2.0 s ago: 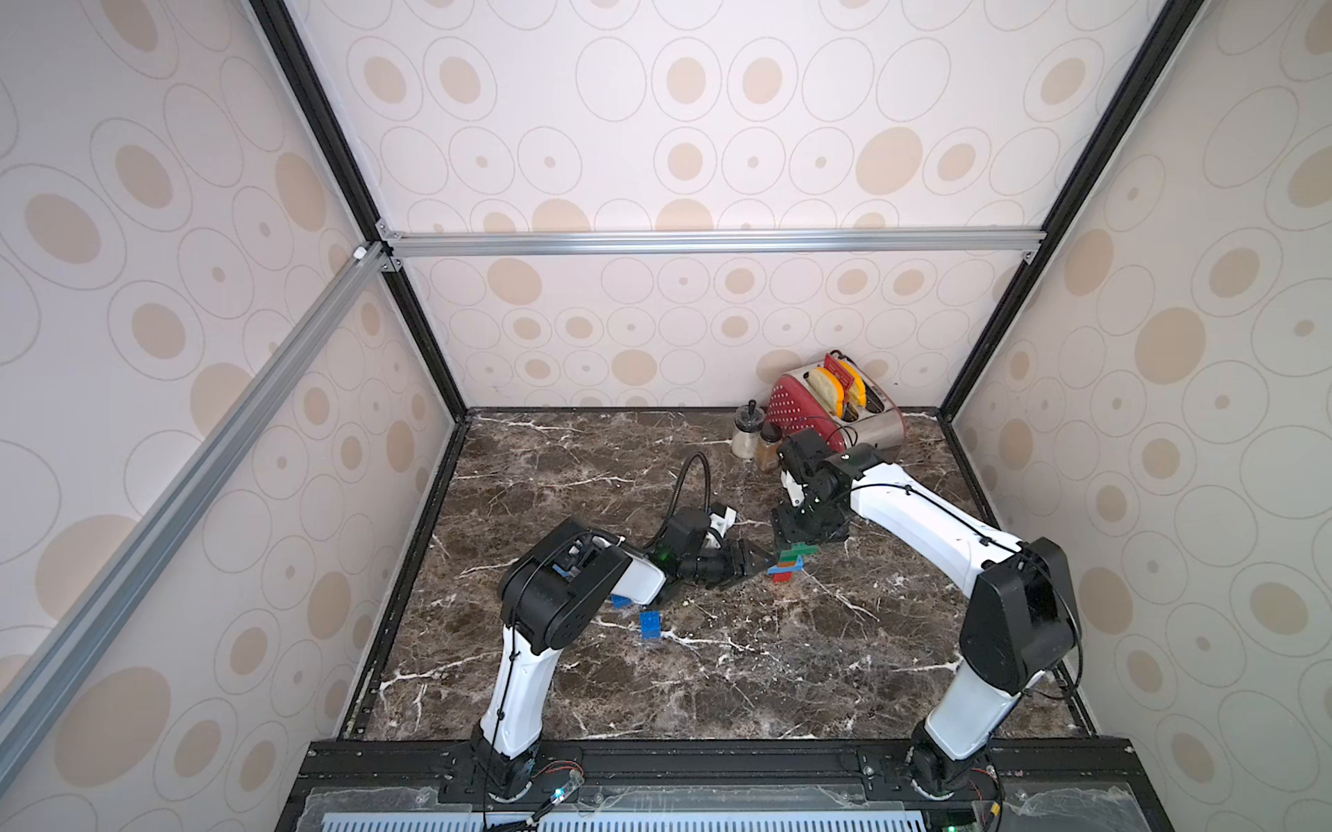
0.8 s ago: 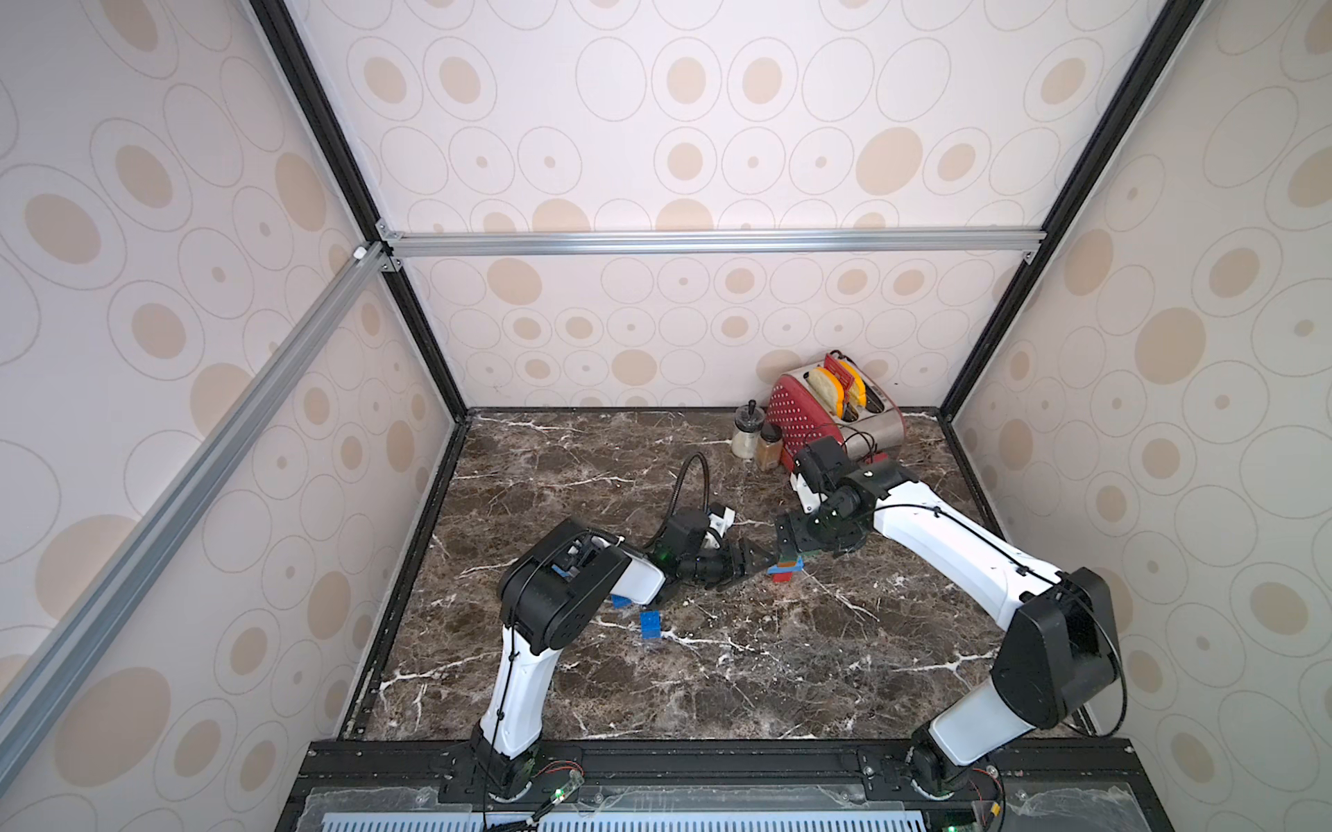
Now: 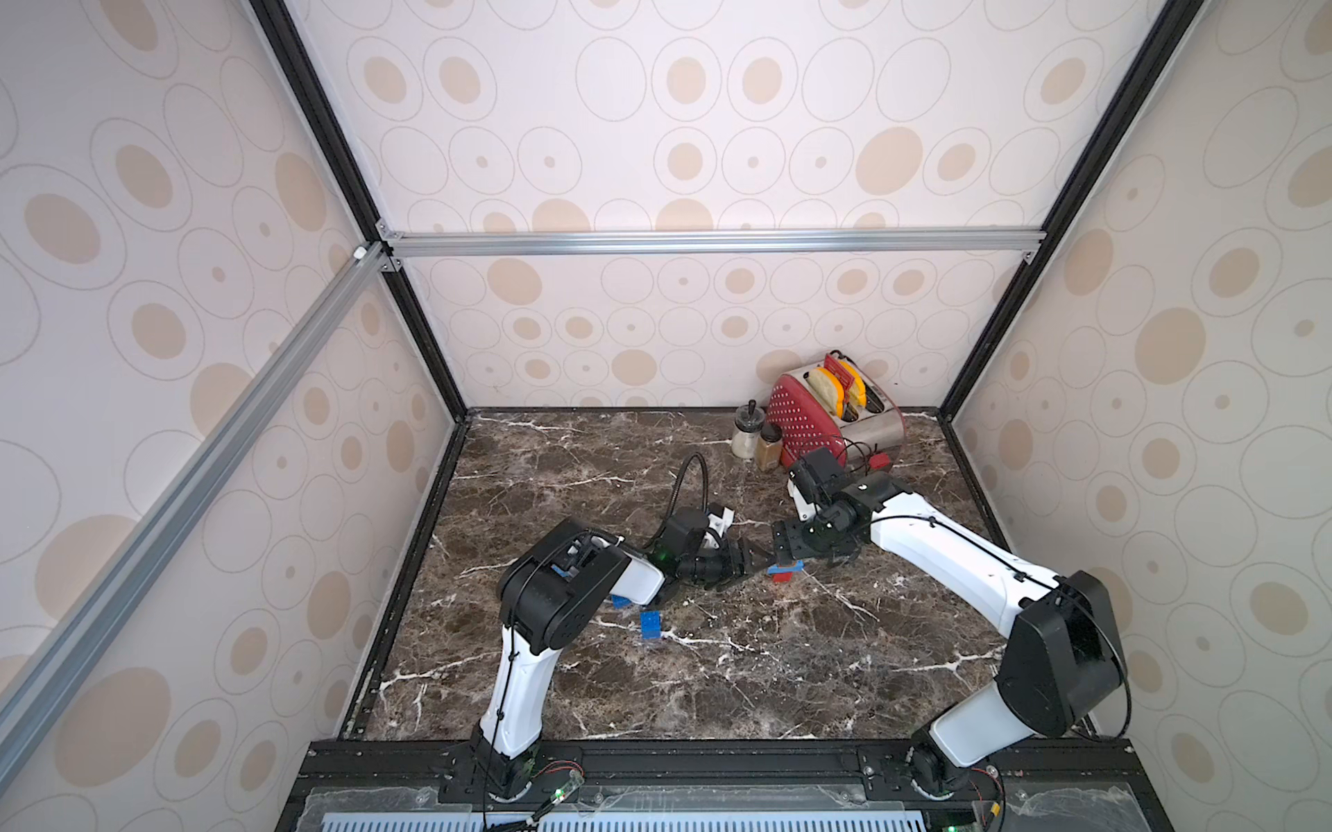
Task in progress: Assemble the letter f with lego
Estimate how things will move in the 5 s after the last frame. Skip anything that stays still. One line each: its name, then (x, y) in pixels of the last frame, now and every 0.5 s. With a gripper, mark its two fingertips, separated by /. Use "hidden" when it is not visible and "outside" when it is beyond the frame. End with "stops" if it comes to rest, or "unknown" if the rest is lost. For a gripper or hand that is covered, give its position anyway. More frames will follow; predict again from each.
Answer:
green, orange and light blue lego stack: (791, 557) (791, 557) (791, 557) (791, 557) (791, 557) (791, 556) (791, 555) (793, 557) (800, 577) (806, 600) (807, 606)
red lego brick: (778, 576) (778, 576) (778, 576) (778, 576) (778, 576) (778, 576) (780, 576) (786, 579) (795, 601) (802, 625) (805, 634)
robot's left gripper: (754, 572)/(774, 561) (754, 572)/(774, 561) (754, 572)/(774, 561) (754, 573)/(774, 561) (754, 573)/(773, 561) (754, 573)/(773, 561) (751, 571)/(772, 557) (734, 566)/(757, 551) (720, 570)/(748, 556) (708, 572)/(737, 558) (707, 572)/(736, 557)
robot's right gripper: (777, 552)/(822, 547) (778, 553)/(819, 550) (778, 551)/(817, 549) (779, 552)/(817, 550) (781, 550)/(817, 550) (780, 550)/(814, 550) (780, 550)/(815, 549) (785, 555)/(819, 553) (796, 562)/(832, 559) (804, 596)/(839, 593) (805, 605)/(840, 601)

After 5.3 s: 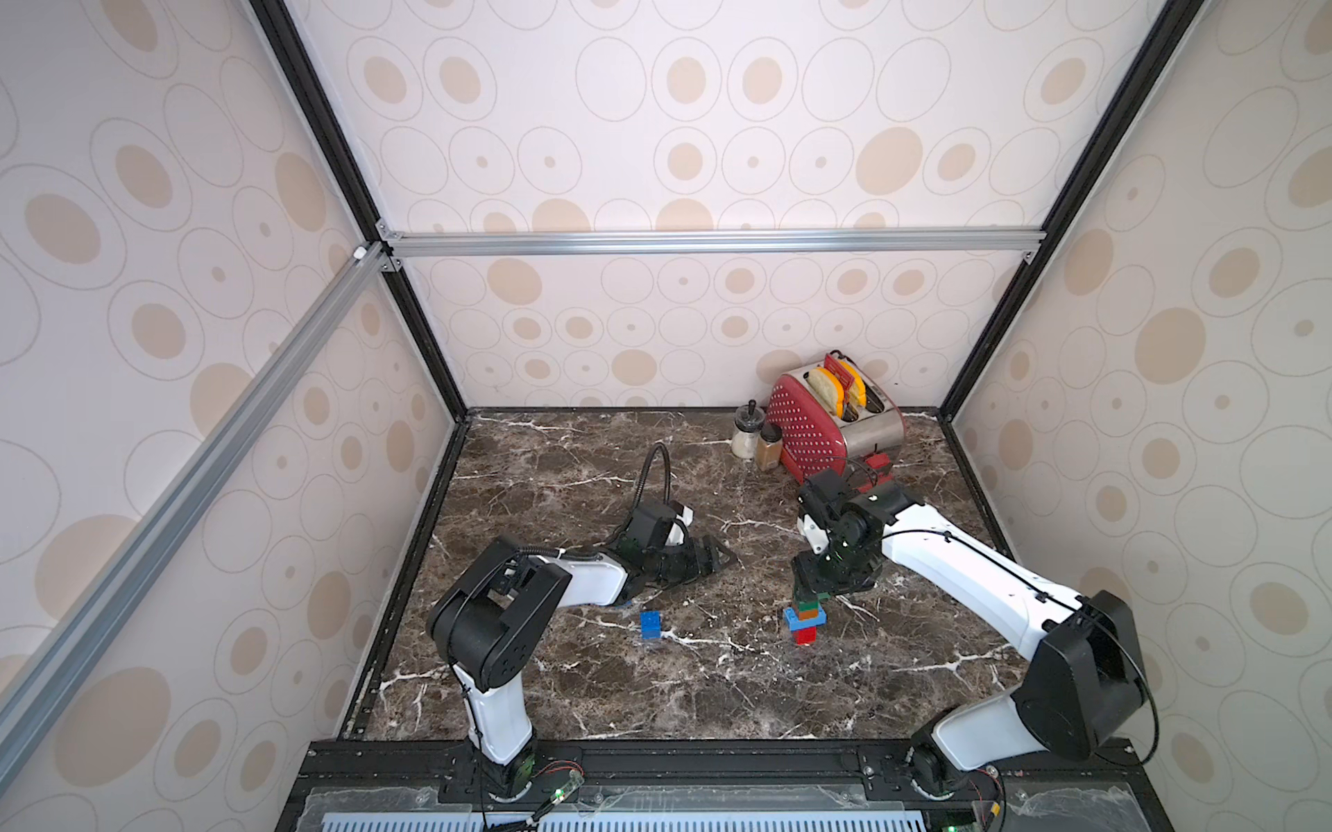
green, orange and light blue lego stack: (805, 603) (807, 595) (809, 589) (812, 583) (811, 581) (809, 572) (802, 561) (790, 556) (781, 542) stops
robot's left gripper: (706, 573)/(735, 559) (690, 549)/(726, 541) (640, 561)/(683, 554) (605, 595)/(654, 588) (610, 601)/(658, 595) (620, 599)/(667, 592) (625, 598)/(671, 592) (627, 595)/(673, 589) (635, 586)/(680, 579) (636, 584)/(681, 577) (655, 579)/(698, 575)
robot's right gripper: (800, 597)/(835, 592) (795, 578)/(829, 573) (793, 576)/(825, 573) (796, 566)/(828, 564) (794, 566)/(826, 564) (795, 553)/(827, 551) (785, 539)/(818, 536) (770, 537)/(804, 533) (764, 525)/(799, 521) (765, 526)/(804, 520) (795, 570)/(831, 560)

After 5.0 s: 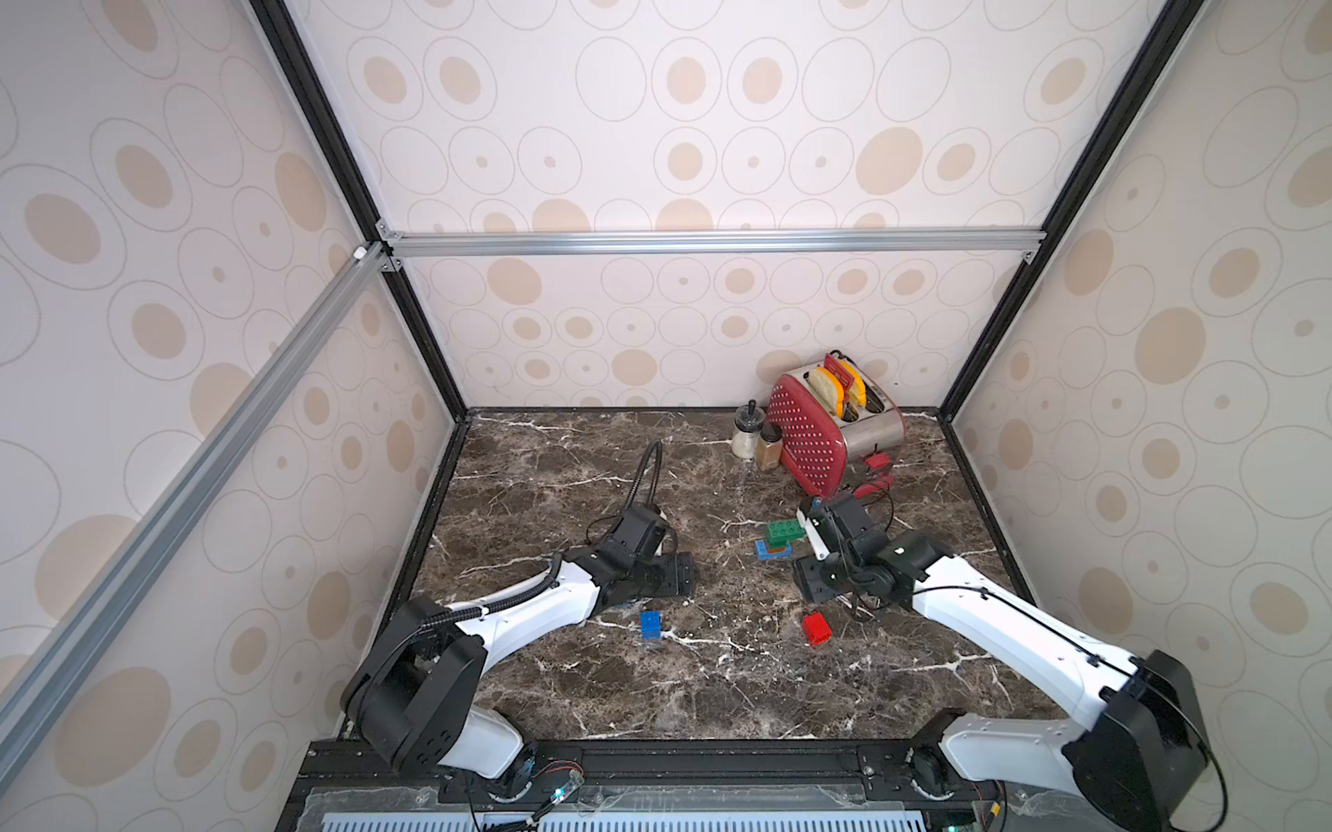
red lego brick: (816, 626) (816, 626) (816, 626) (816, 626) hidden (753, 582) (745, 589) (733, 589) (733, 593) hidden (735, 603)
robot's left gripper: (657, 579)/(699, 576) (668, 576)/(709, 576) (670, 576)/(711, 577) (668, 575)/(709, 575) (654, 568)/(695, 565) (637, 578)/(676, 563) (628, 603)/(669, 589) (624, 608)/(667, 594) (622, 609)/(665, 595) (613, 598)/(656, 584) (609, 596)/(652, 581)
robot's right gripper: (797, 579)/(831, 569) (800, 623)/(830, 615) (801, 626)/(826, 619) (803, 618)/(819, 614) (762, 570)/(779, 564) (748, 581)/(765, 573) (736, 589)/(753, 581) (724, 589)/(742, 582) (722, 598)/(742, 589) (701, 566)/(727, 554) (721, 606)/(745, 593)

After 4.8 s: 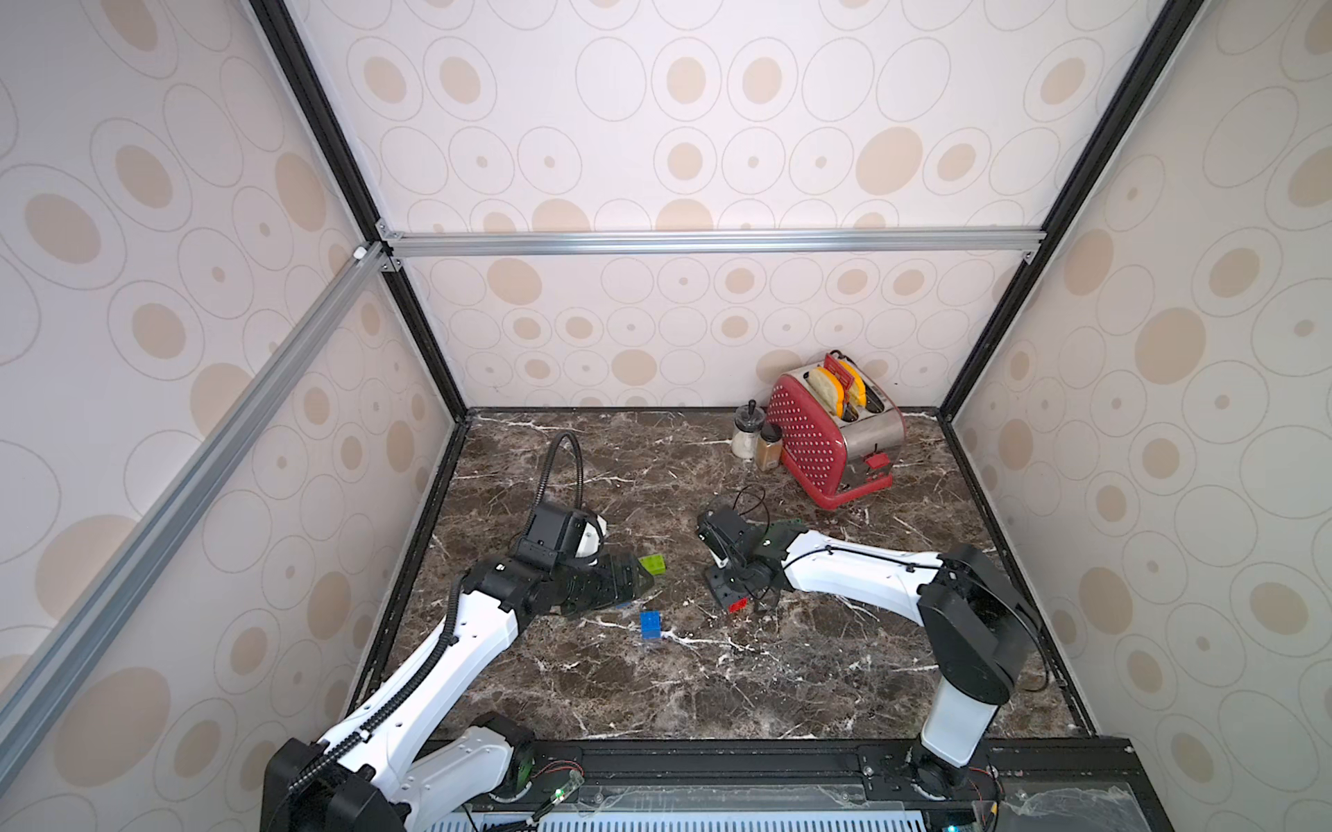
red lego brick: (735, 603) hidden (737, 601) (737, 601) (741, 599) hidden (710, 591) stops
robot's left gripper: (609, 596)/(651, 581) (609, 595)/(651, 580) (608, 596)/(650, 580) (606, 596)/(647, 579) (605, 597)/(645, 579) (606, 594)/(646, 577) (605, 595)/(645, 578) (604, 596)/(644, 578) (640, 601)/(682, 588) (688, 587)/(729, 574) (702, 590)/(743, 577)
robot's right gripper: (713, 589)/(738, 576) (720, 605)/(744, 593) (718, 591)/(741, 579) (721, 593)/(744, 581) (726, 596)/(743, 586) (729, 583)/(744, 574) (702, 598)/(718, 587) (695, 582)/(713, 570) (779, 507)/(831, 500) (783, 529)/(832, 525) (783, 532)/(831, 528)

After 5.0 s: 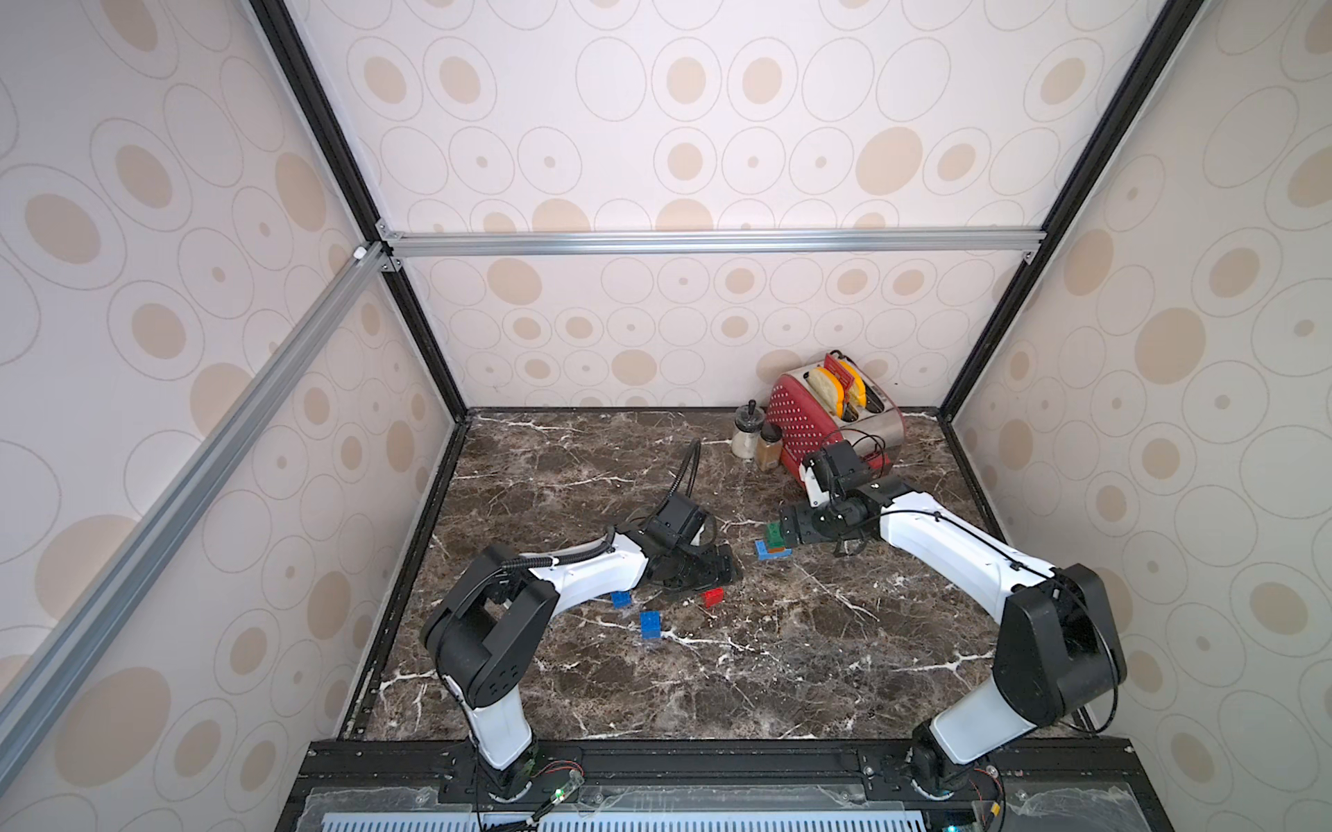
green, orange and light blue lego stack: (780, 541) (780, 541) (780, 541) (780, 541) (780, 541) (780, 540) (769, 539) (745, 552) (735, 567) (730, 576) (730, 579)
robot's left gripper: (701, 590)/(742, 577) (716, 588)/(757, 577) (677, 578)/(723, 565) (656, 587)/(703, 573) (655, 591)/(702, 577) (653, 591)/(700, 577) (635, 579)/(680, 558) (598, 588)/(641, 559) (571, 597)/(615, 566) (589, 592)/(629, 565) (589, 598)/(629, 570)
robot's right gripper: (783, 532)/(831, 528) (782, 532)/(830, 528) (770, 535)/(816, 530) (760, 534)/(803, 528) (764, 538)/(801, 532) (766, 536)/(797, 531) (755, 533)/(789, 529) (730, 550)/(767, 547) (722, 566)/(759, 567) (719, 572)/(756, 574) (719, 575)/(755, 578)

